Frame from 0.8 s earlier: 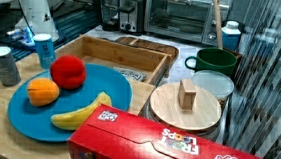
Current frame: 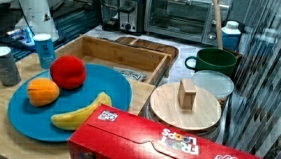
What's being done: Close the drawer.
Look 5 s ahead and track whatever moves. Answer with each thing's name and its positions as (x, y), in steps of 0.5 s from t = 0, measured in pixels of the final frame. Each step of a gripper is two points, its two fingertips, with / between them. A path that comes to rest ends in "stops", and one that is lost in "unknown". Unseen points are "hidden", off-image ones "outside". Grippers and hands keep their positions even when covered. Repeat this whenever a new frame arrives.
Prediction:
wooden drawer: (113, 64) (113, 64) (113, 64) (113, 64) (113, 64) (111, 66) (109, 68) (102, 74) (93, 83) hidden hidden
robot gripper: outside outside (151, 16)/(153, 15) (146, 22)/(148, 22) (138, 32)/(140, 32) (135, 40)/(137, 39) (132, 47)/(134, 46) (127, 54)/(129, 54) (120, 62)/(123, 61) (113, 69)/(116, 69) (108, 74)/(112, 73)

